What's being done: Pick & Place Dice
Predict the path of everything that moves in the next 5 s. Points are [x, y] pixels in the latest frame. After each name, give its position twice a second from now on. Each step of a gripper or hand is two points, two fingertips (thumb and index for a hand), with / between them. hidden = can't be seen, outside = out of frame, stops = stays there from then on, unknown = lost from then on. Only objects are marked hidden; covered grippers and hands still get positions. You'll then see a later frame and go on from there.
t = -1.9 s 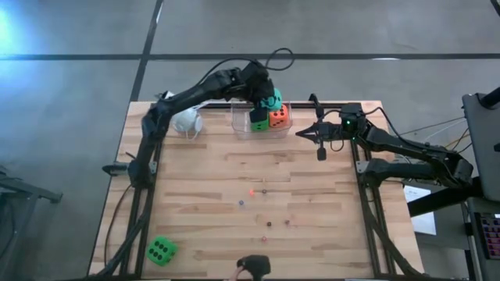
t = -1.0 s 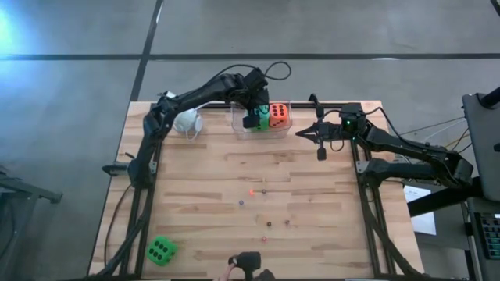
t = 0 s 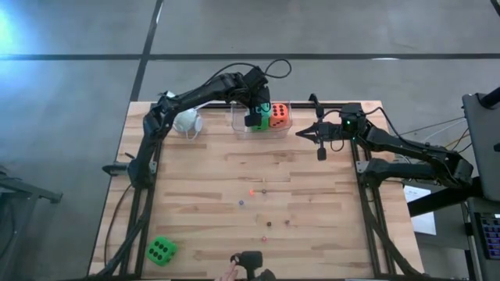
human hand: [236, 272]/[234, 262] [236, 271]/[233, 262] [236, 271]/[233, 262] [236, 270]/[233, 262] [236, 268]/[235, 261] [233, 269]/[235, 258] [227, 272]/[232, 256] [234, 270]/[240, 259] [234, 270]/[244, 258] [227, 279]/[220, 276] outside

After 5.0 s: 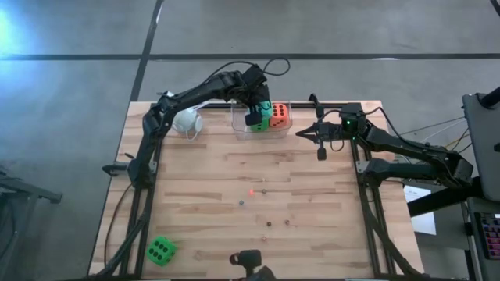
robot's right gripper: [296, 134]/[296, 134] [296, 134]/[296, 134] [288, 122]/[288, 122] [268, 108]/[268, 108] [258, 108]/[258, 108] [260, 106]/[260, 106] [259, 105]/[259, 105] [257, 106]/[257, 106] [257, 105]/[257, 105] [260, 102]/[260, 102] [271, 107]/[271, 107]

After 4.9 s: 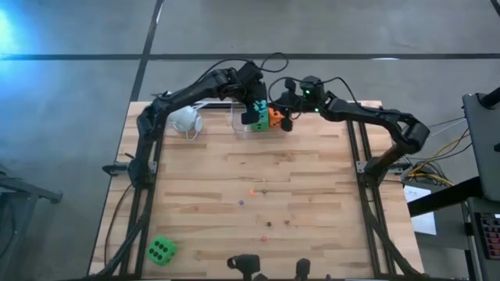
robot's left gripper: [257, 94]/[259, 113] [247, 100]/[249, 119] [241, 122]/[242, 143] [230, 158]/[231, 180] [212, 184]/[213, 207] [210, 188]/[210, 210] [211, 191]/[211, 213] [198, 214]/[191, 236] [167, 240]/[158, 264] [167, 242]/[159, 266] [163, 236]/[157, 260]
robot's right gripper: [267, 106]/[267, 106] [287, 117]/[287, 117] [294, 133]/[294, 133] [296, 143]/[296, 143] [296, 146]/[296, 146] stops

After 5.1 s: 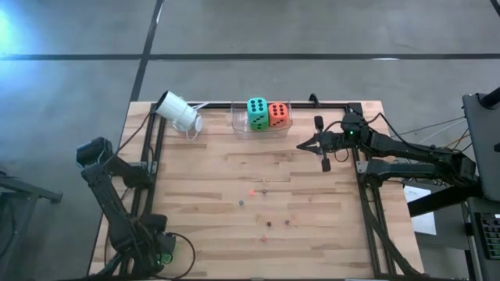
large green die: [161, 252] [163, 255] [163, 254] [164, 254] [164, 255] [165, 256] [167, 255] [171, 253] stops
robot's left gripper: [162, 236]/[155, 260] [166, 239]/[160, 263] [164, 239]/[161, 263] [165, 241]/[162, 265] [163, 241]/[162, 265] [164, 242]/[163, 266] [165, 242]/[164, 265] [172, 241]/[171, 265] [173, 240]/[175, 263] [167, 237]/[170, 260] [165, 235]/[167, 258]

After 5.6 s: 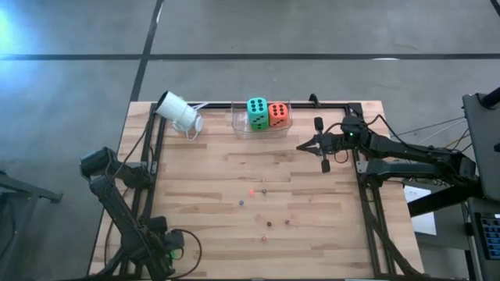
large green die: [167, 249] [167, 249] [167, 250] [175, 243] [195, 224] [212, 201] [227, 179] [242, 163] stops
robot's left gripper: [166, 236]/[168, 259] [166, 236]/[168, 259] [167, 239]/[169, 259] [174, 232]/[177, 253] [195, 210]/[199, 229] [212, 187]/[217, 206] [223, 168]/[232, 185] [236, 152]/[250, 161] stops

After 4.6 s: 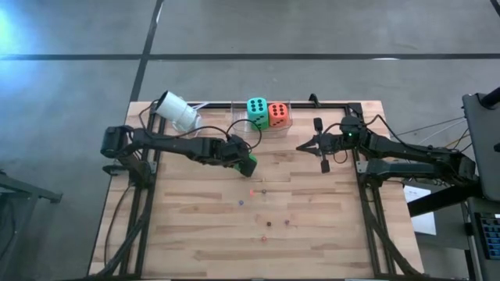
robot's left gripper: [237, 154]/[252, 163] [237, 154]/[252, 163] [237, 153]/[252, 163] [238, 153]/[252, 163] [235, 156]/[250, 165] [237, 157]/[252, 166] [246, 154]/[261, 163] stops

